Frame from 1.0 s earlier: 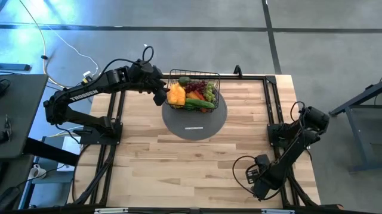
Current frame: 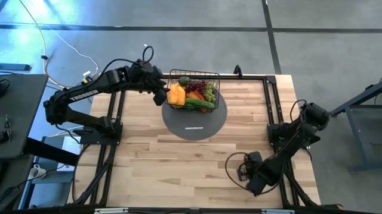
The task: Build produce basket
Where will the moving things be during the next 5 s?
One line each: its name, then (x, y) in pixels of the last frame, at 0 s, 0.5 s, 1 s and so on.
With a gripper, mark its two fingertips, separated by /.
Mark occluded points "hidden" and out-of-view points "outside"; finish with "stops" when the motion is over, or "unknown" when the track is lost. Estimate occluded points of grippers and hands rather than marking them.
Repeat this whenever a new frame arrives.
purple eggplant: hidden (226, 124) (217, 106) (209, 86) (205, 84) (202, 89) (201, 96) stops
robot's left gripper: (166, 84)/(170, 89) (169, 70)/(173, 75) (165, 64)/(169, 69) (166, 65)/(170, 71) (168, 69)/(172, 74) (175, 84)/(178, 89) (179, 92)/(181, 96) (175, 97)/(177, 103) (163, 108)/(162, 113) (152, 112)/(151, 118) (151, 118)/(149, 123)
robot's right gripper: (250, 173)/(252, 172) (230, 145)/(232, 144) (212, 117)/(215, 116) (206, 88)/(208, 86) (203, 91)/(205, 88) (203, 95)/(205, 92) (203, 98)/(206, 92) (205, 92)/(209, 87) (210, 89)/(213, 83) (225, 84)/(227, 78) (236, 88)/(239, 82)

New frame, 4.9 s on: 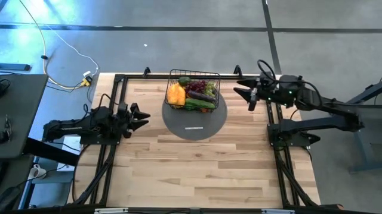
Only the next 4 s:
robot's right gripper: (233, 88)/(235, 82) (244, 96)/(245, 91) (247, 109)/(248, 103) (241, 119)/(241, 114) stops

